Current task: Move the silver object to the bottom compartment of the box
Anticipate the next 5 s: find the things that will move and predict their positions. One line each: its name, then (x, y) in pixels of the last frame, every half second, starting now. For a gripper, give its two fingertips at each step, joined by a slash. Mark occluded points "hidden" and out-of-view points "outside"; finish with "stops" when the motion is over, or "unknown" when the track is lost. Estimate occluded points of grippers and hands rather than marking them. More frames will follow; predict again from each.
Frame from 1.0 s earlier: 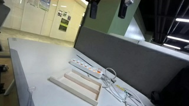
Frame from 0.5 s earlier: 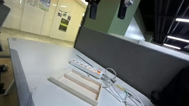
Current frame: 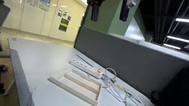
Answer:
gripper: (123, 19)/(96, 20) (135, 53)/(107, 47) (130, 83)/(110, 70) outside/(120, 91) outside/(120, 90) outside/(125, 105) outside outside outside outside outside

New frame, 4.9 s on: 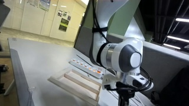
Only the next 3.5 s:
silver screwdriver with red cap: hidden hidden (101, 91) (96, 89) (95, 91) (94, 93) (93, 93) (93, 92)
gripper: outside (117, 105)/(116, 102) (104, 94)/(103, 91) (99, 92)/(98, 89) (98, 94)/(97, 91) (96, 96)/(95, 93) (94, 97)/(93, 94) (95, 97)/(92, 90)

